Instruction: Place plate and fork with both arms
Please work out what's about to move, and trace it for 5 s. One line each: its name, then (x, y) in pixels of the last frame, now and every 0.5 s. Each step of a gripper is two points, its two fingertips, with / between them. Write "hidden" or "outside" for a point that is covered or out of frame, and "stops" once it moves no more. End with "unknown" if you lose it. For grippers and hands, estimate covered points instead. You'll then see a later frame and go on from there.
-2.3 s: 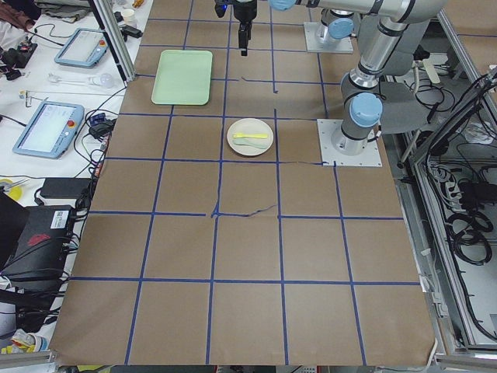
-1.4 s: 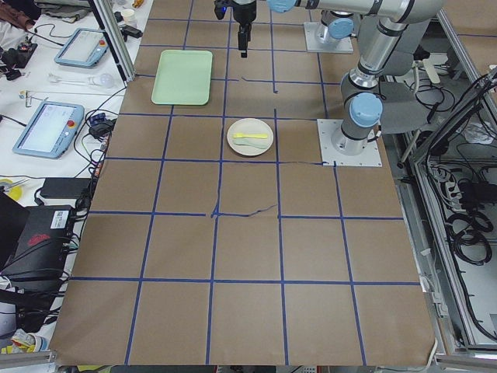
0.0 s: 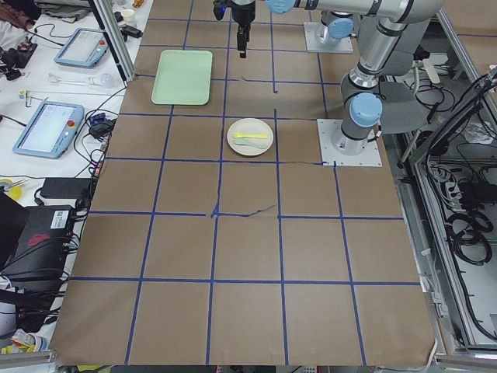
robot's left gripper: (243, 59)/(246, 44) (243, 58)/(246, 43) (241, 60)/(243, 45) (238, 73)/(238, 56) (235, 96)/(233, 79) (235, 127)/(235, 108) (239, 150)/(241, 131) (244, 162)/(246, 143) (246, 164)/(248, 147) (248, 163)/(249, 150) (249, 157)/(250, 155)

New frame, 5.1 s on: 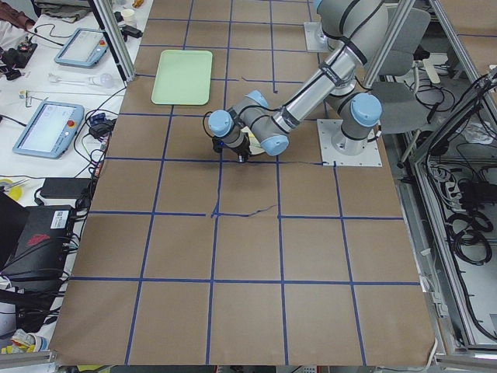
round white plate: (250, 137) (244, 129) (238, 122) hidden hidden hidden hidden hidden hidden hidden hidden
pale green spoon: (251, 143) (245, 135) (239, 128) hidden hidden hidden hidden hidden hidden hidden hidden
robot's left gripper: (250, 156)/(250, 155) (247, 149)/(247, 148) (240, 142)/(240, 141) (224, 121)/(224, 121) (212, 101)/(212, 101) (198, 89)/(197, 88) (188, 85)/(188, 84) (189, 85)/(189, 84) (189, 86)/(189, 83) (187, 87)/(187, 75) (197, 85)/(202, 70)

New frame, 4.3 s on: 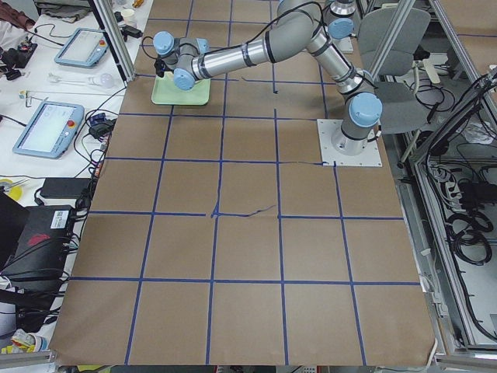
yellow plastic fork: hidden hidden hidden (186, 72) (186, 72) (186, 72) (186, 72) (186, 71) (186, 71) (186, 70) (183, 60)
robot's left gripper: (188, 86)/(188, 80) (190, 88)/(193, 73) (208, 78)/(213, 63) (225, 61)/(228, 46) (240, 61)/(242, 46) (241, 68)/(243, 53) (242, 64)/(243, 50) stops
robot's right gripper: outside outside (207, 16)/(208, 6) (200, 51)/(198, 41) (196, 65)/(192, 56) (193, 69)/(191, 63) (194, 71)/(192, 66) (195, 73)/(193, 67) (196, 73)/(194, 69) (195, 72)/(194, 69) (192, 63)/(191, 60)

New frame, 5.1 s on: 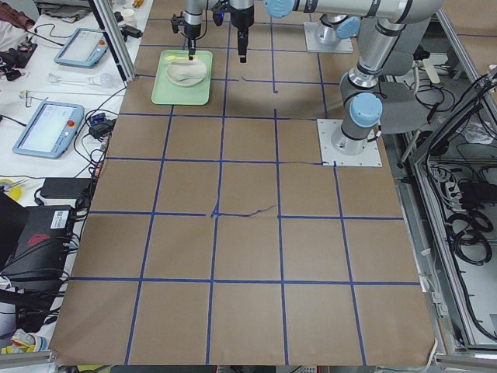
robot's right gripper: (191, 61)/(191, 58) (193, 54)/(194, 52) (196, 55)/(197, 53) (196, 56)/(197, 52) (199, 38)/(201, 28) outside outside stops

